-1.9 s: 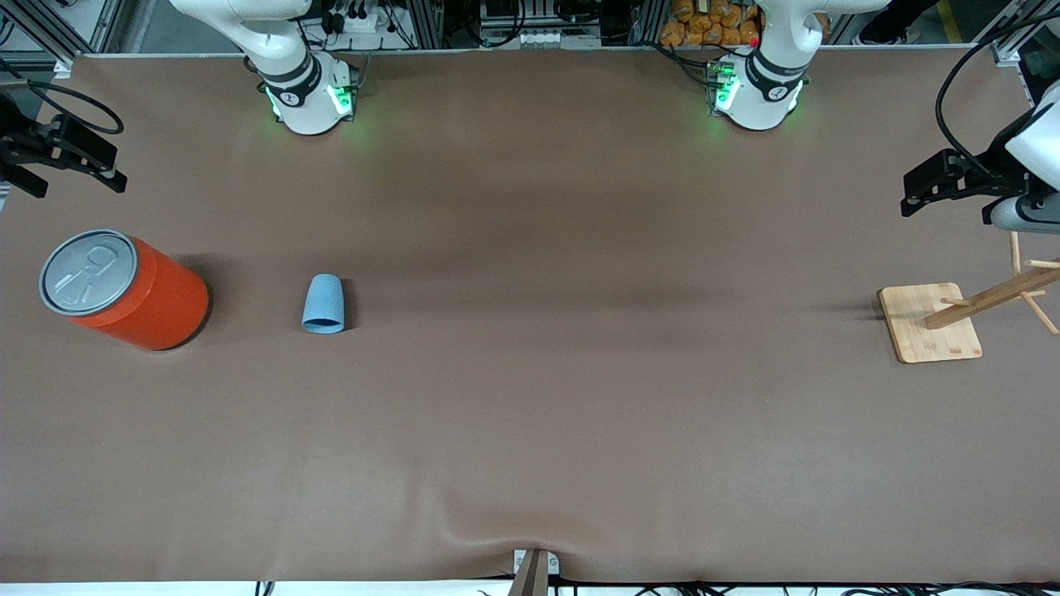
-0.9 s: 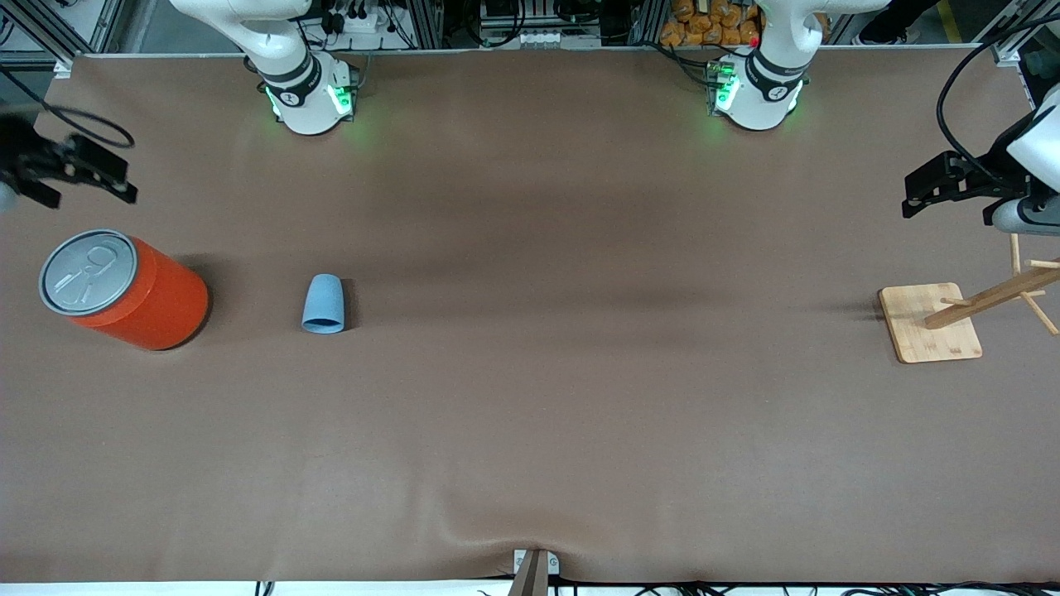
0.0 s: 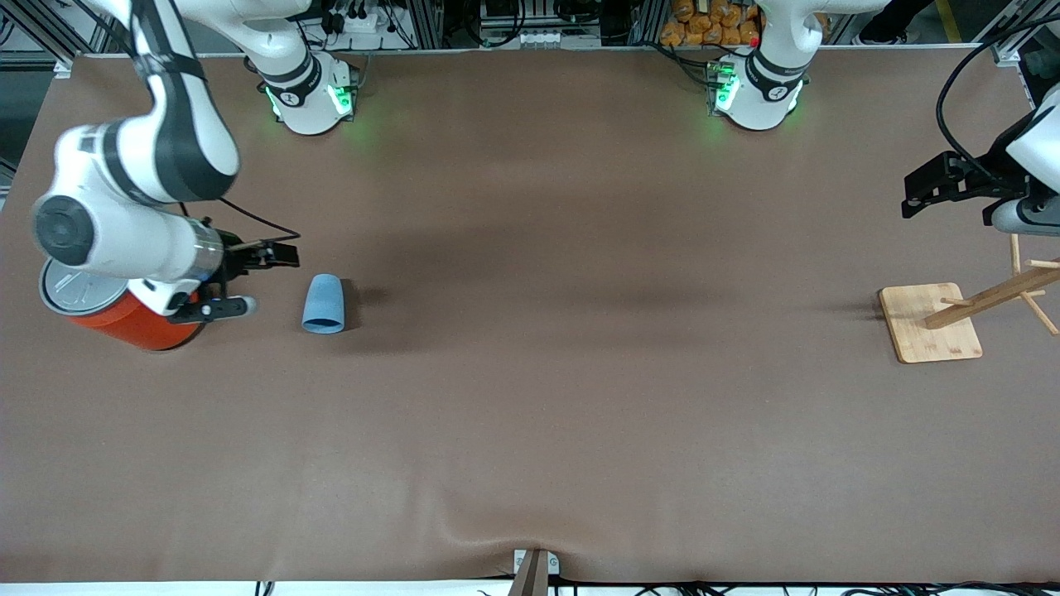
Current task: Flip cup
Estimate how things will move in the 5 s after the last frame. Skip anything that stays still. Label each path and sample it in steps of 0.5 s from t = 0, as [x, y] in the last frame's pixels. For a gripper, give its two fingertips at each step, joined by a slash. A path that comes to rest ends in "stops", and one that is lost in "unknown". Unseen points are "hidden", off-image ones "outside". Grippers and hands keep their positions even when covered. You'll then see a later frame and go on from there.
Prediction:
light blue cup: [325, 305] [325, 305] [325, 305] [356, 316] [403, 332] [449, 348] [493, 332] [537, 313] [570, 300] stops
robot's left gripper: [907, 212]/[981, 218] [907, 212]/[982, 218] [907, 212]/[982, 218] [908, 213]/[982, 218] [908, 213]/[983, 218] [909, 213]/[983, 218] [909, 213]/[984, 218] [935, 221]/[995, 225] [892, 223]/[934, 232] [772, 280]/[802, 279] [684, 296]/[711, 290]
robot's right gripper: [247, 268]/[294, 261] [274, 289]/[319, 278] [293, 299]/[334, 288] [302, 308]/[341, 297] [317, 319]/[350, 307] [414, 351]/[446, 326] [510, 357]/[521, 321] [566, 322]/[563, 290] [569, 321]/[567, 291] stops

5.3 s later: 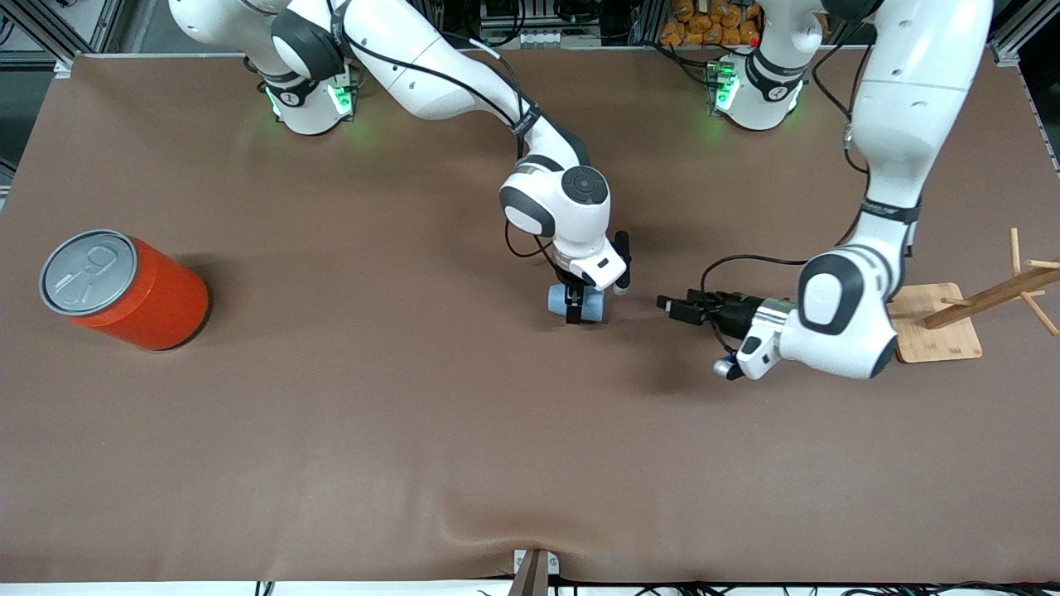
light blue cup: [576, 301] [576, 307] [575, 313] [576, 308] [575, 300] [580, 291] [627, 298] [708, 337] [771, 369] [797, 387] [797, 387]
robot's left gripper: [659, 301]/[687, 294] [628, 313]/[658, 304] [591, 316]/[622, 304] [573, 333]/[603, 319] [563, 327]/[591, 314] [576, 302]/[583, 299] [599, 311]/[602, 310] [699, 345]/[702, 345] [776, 395]/[779, 393] [792, 406]/[795, 404] [789, 411]/[816, 398]
robot's right gripper: [571, 322]/[572, 285] [570, 315]/[572, 277] [530, 292]/[541, 247] [339, 334]/[382, 286] [130, 357]/[196, 320] [37, 258]/[108, 250] [64, 205]/[128, 206] [32, 202]/[106, 199] [31, 189]/[105, 185] stops

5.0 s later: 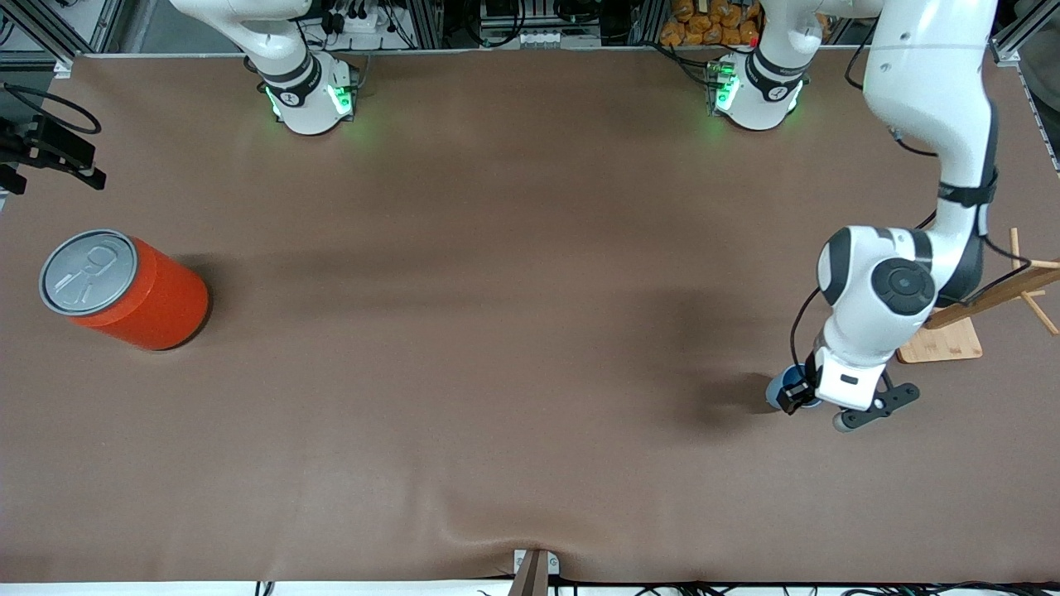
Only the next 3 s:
robot's left gripper: [790, 411]/[819, 397] [837, 364]/[892, 351] [870, 286]/[938, 283] [891, 206]/[968, 207] [895, 185]/[973, 191] stops

